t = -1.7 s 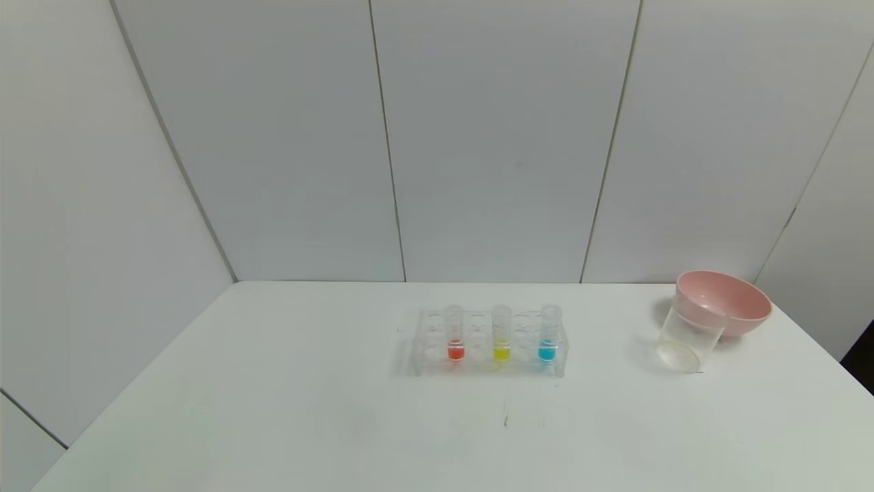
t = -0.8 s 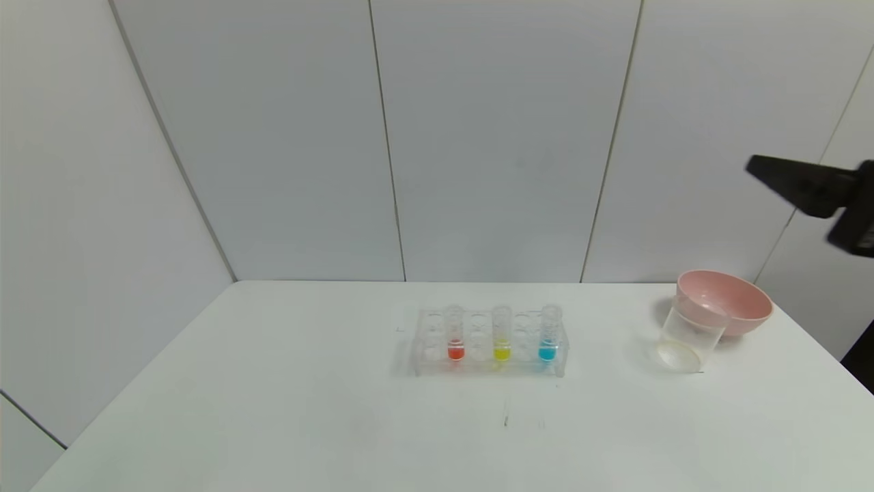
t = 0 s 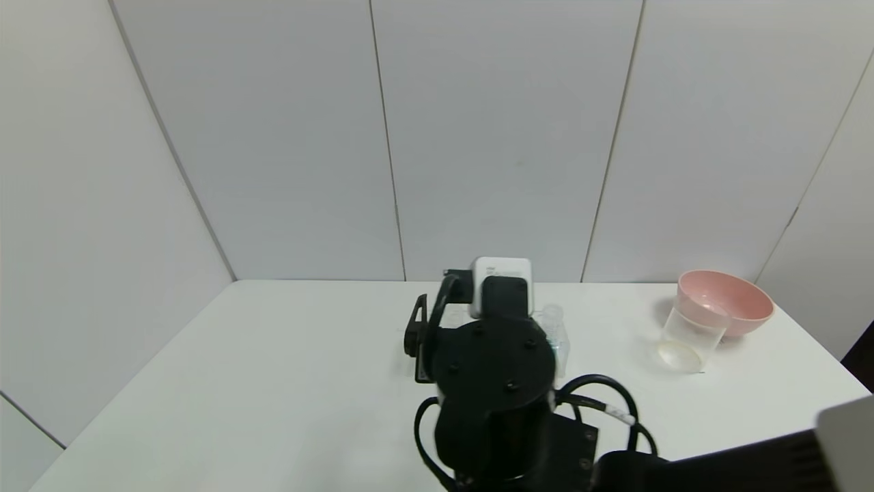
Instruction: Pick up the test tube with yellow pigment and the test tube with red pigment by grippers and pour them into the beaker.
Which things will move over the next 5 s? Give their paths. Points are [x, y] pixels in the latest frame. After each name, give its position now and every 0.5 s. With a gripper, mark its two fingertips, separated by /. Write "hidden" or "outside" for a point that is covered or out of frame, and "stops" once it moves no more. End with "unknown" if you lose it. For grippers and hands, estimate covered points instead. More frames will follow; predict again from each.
test tube with red pigment: hidden hidden hidden hidden hidden hidden hidden [712, 198] [769, 201] [797, 237] [776, 267]
robot's right gripper: [430, 298]/[515, 303] [411, 318]/[479, 320] [422, 317]/[481, 319] [442, 317]/[473, 318] [453, 317]/[470, 317] [455, 292]/[472, 292] [476, 228]/[496, 229] [624, 189]/[644, 191] [758, 180]/[777, 179] [776, 234]/[790, 222] [748, 270]/[760, 254]

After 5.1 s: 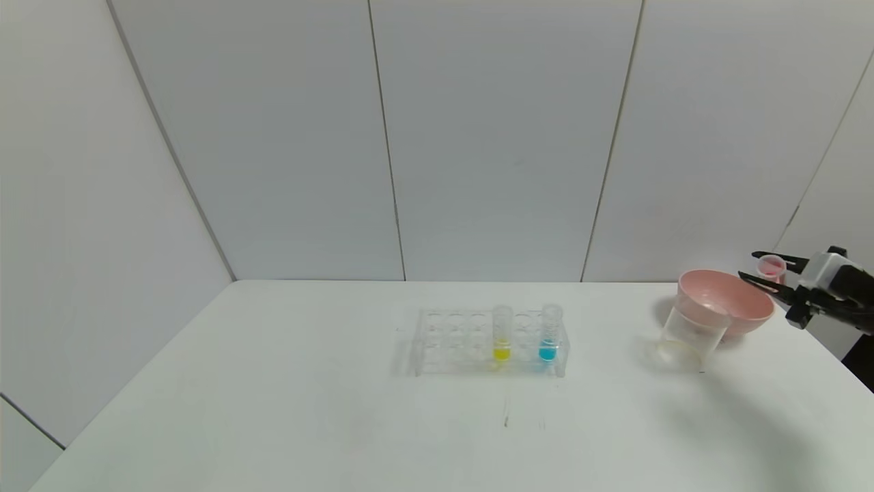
test tube with red pigment: [772, 269] [747, 271] [748, 271] [748, 272] [746, 271] [746, 269] [746, 266] [746, 263] [746, 259] [754, 243] [761, 233]
robot's right gripper: [745, 274]/[756, 257] [723, 272]/[732, 255] [728, 271]/[736, 254] [728, 270]/[735, 253] [727, 270]/[733, 253] [729, 273]/[734, 256] [732, 268]/[737, 251] [731, 264]/[736, 248] [727, 258]/[732, 242] [733, 240]/[743, 223] [736, 227]/[754, 219]

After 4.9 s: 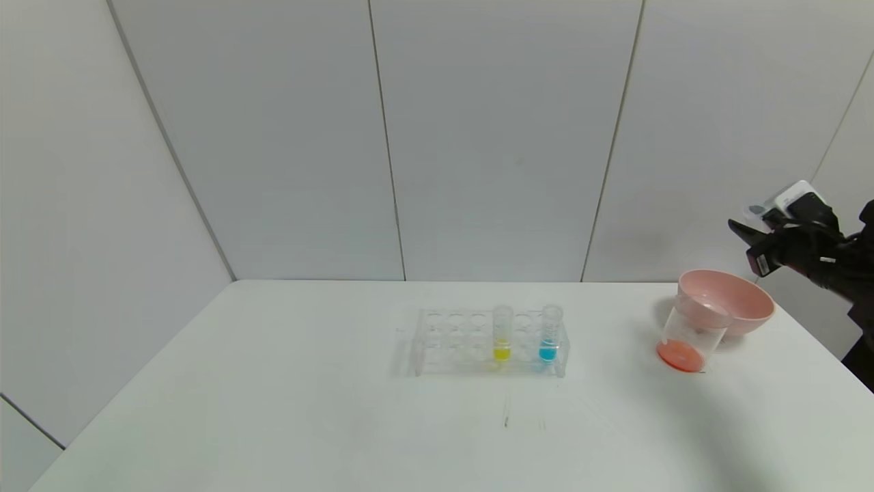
test tube with red pigment: [766, 220] [748, 269] [722, 296] [710, 302] hidden hidden [710, 302] stops
test tube with yellow pigment: [501, 335] [501, 335] [501, 335] [501, 335] [501, 335] [501, 335] [501, 335] [501, 335] [502, 333] [504, 319] [512, 300]
robot's right gripper: [736, 224]/[753, 212] [732, 257]/[749, 256] [720, 264]/[759, 264] [734, 228]/[788, 231] [644, 221]/[707, 233] [545, 358]/[620, 353] [484, 372]/[553, 363] [466, 339]/[525, 331] [484, 332]/[514, 329] [494, 325]/[510, 324] [497, 295]/[514, 292]

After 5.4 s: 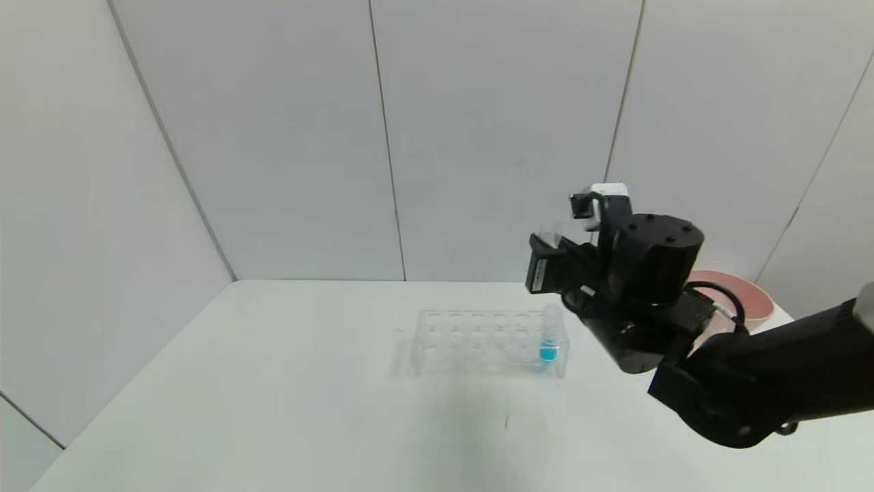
test tube with yellow pigment: [546, 256] [677, 231] [735, 230] [784, 232] [771, 242] [759, 257] stops
robot's right gripper: [535, 241]/[552, 241] [662, 222]/[679, 222] [776, 227]/[793, 223] [773, 234]/[789, 223] [761, 248]/[774, 234] [751, 262]/[762, 246] [751, 261]/[760, 246] [746, 265]/[754, 250] [747, 265]/[755, 250] [749, 265]/[755, 250] [741, 263]/[747, 249]

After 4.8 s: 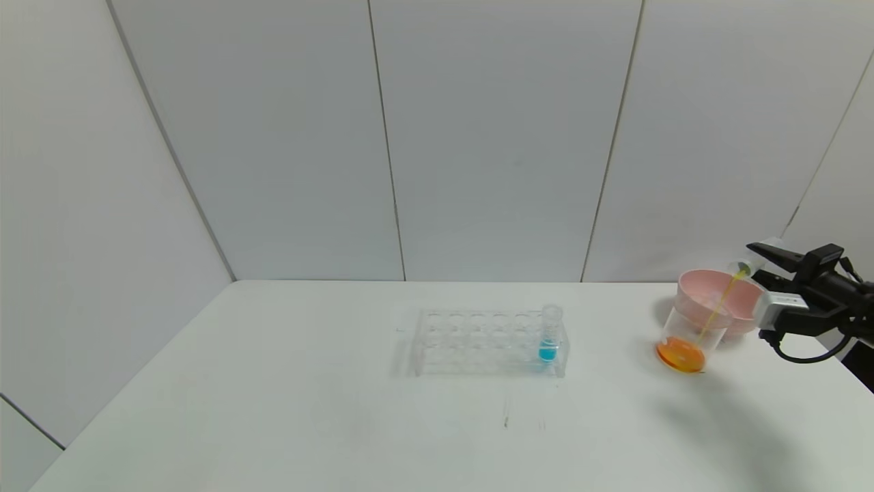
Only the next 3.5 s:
test tube with yellow pigment: [755, 260] [750, 258] [752, 247] [740, 266] [727, 284] [716, 301] stops
robot's right gripper: [746, 264]/[752, 249] [740, 264]/[746, 249] [747, 252]/[759, 238] [747, 249]/[763, 247] [738, 270]/[768, 270] [764, 223]/[815, 225] outside outside

